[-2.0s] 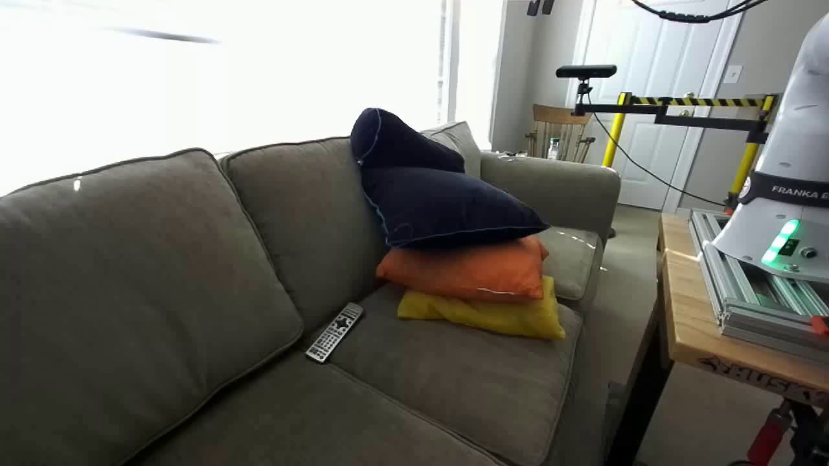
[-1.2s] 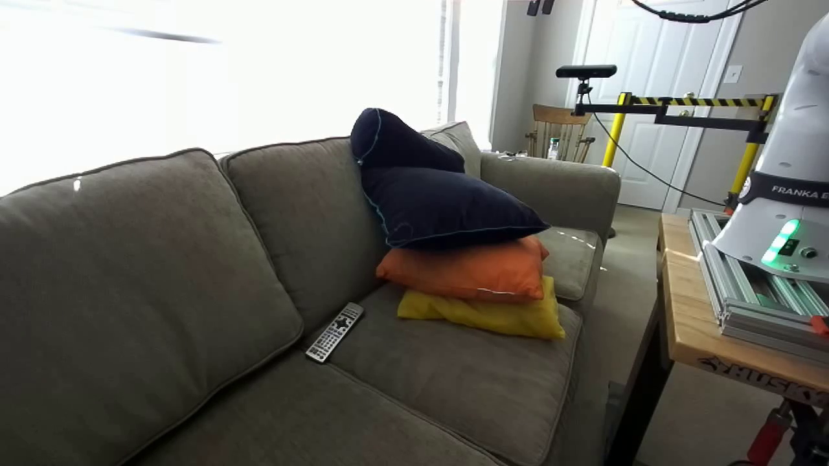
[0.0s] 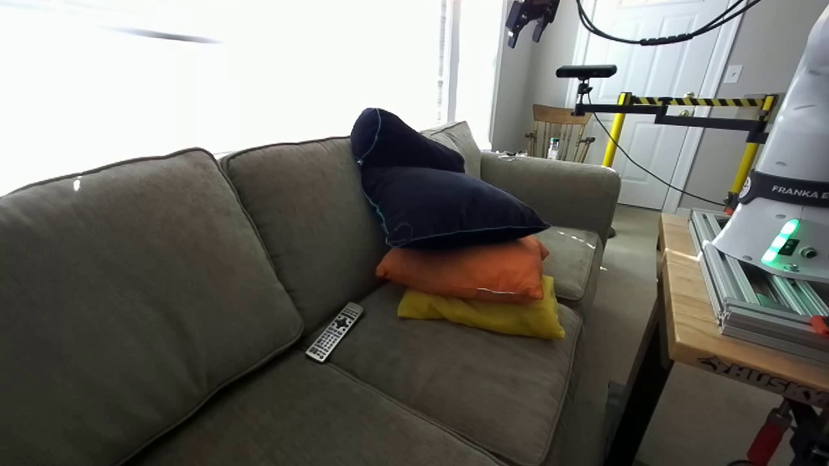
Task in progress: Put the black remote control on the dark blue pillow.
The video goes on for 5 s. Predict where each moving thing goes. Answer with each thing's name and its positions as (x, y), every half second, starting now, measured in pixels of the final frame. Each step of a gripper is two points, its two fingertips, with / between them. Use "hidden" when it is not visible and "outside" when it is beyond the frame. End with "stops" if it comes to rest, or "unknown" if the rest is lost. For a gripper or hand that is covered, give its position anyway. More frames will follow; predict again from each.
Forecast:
gripper: (534, 41)/(512, 47) (546, 80)/(518, 86) (558, 107)/(528, 112) (546, 131)/(517, 136) (561, 143)/(536, 150) (564, 139)/(538, 148) (549, 140)/(521, 150) (534, 146)/(508, 151) stops

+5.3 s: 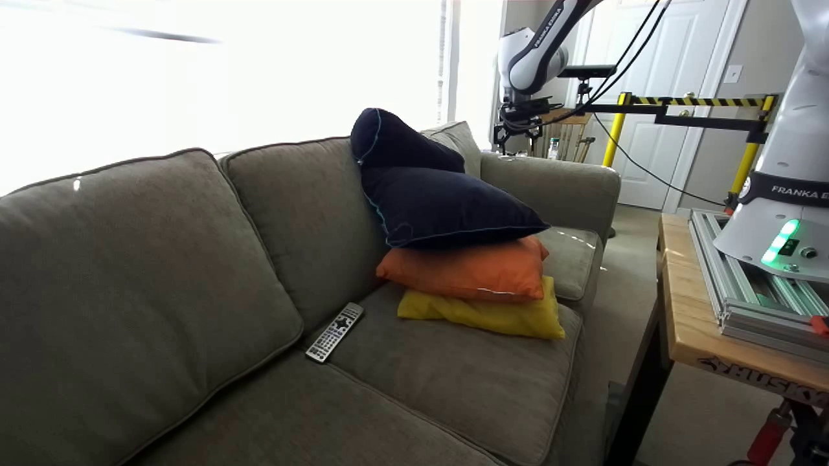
gripper: (532, 149)/(506, 153) (523, 156)/(497, 157) (526, 178)/(499, 179) (535, 183)/(509, 186) (533, 192)/(507, 195) (531, 193)/(505, 194) (532, 197)/(507, 198) (532, 196)/(506, 197) (532, 195)/(507, 197) (531, 205)/(507, 207) (534, 215)/(510, 218)

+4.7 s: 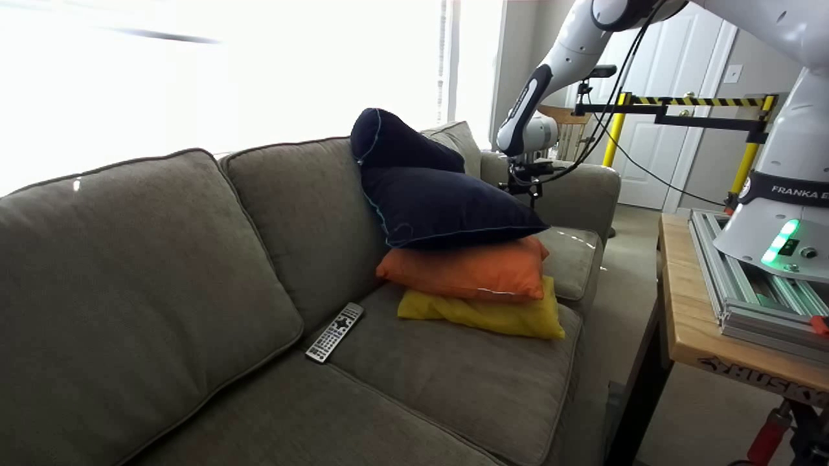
gripper: (532, 208)/(508, 211) (535, 217)/(511, 220) (534, 223)/(510, 225) (531, 230)/(507, 232) (533, 237)/(508, 238) (531, 243)/(507, 243) (526, 245)/(502, 244) (525, 247)/(501, 246) (527, 248)/(505, 248) (523, 251)/(508, 251) (519, 246)/(505, 246)

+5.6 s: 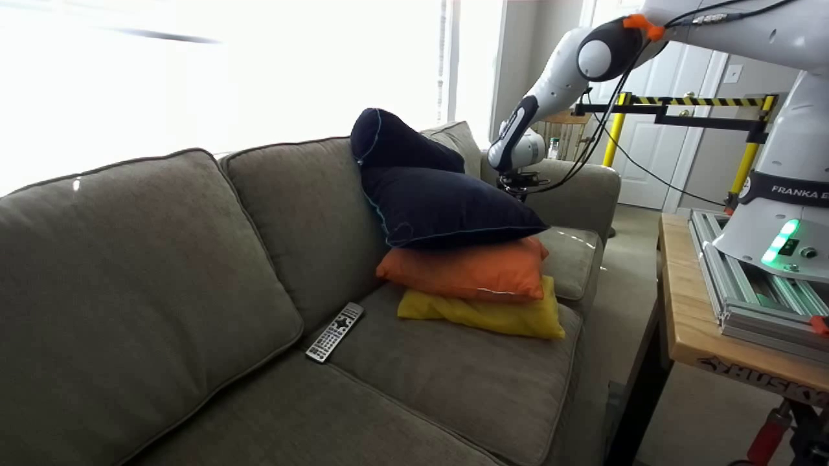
black remote control: hidden (510, 201) (509, 187) (503, 166) (490, 150) (470, 146) (456, 155) (447, 165) stops
gripper: (515, 212)/(501, 213) (516, 201)/(502, 203) (513, 182)/(499, 184) (506, 158)/(493, 160) (493, 142)/(481, 141) (473, 143)/(460, 142) (449, 150)/(436, 148) (444, 153)/(424, 150) (448, 125)/(425, 121) (482, 88)/(461, 84) (509, 74)/(493, 71)

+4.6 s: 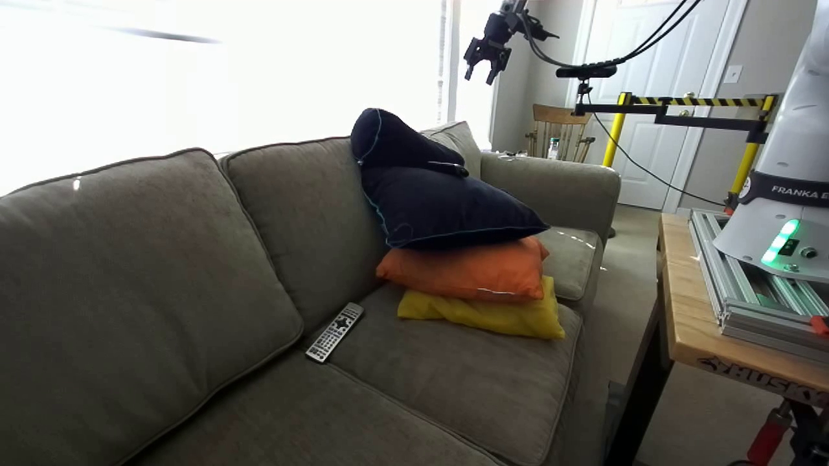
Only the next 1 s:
gripper: (489, 84)/(469, 80) (512, 74)/(497, 72) (525, 82)/(514, 82)

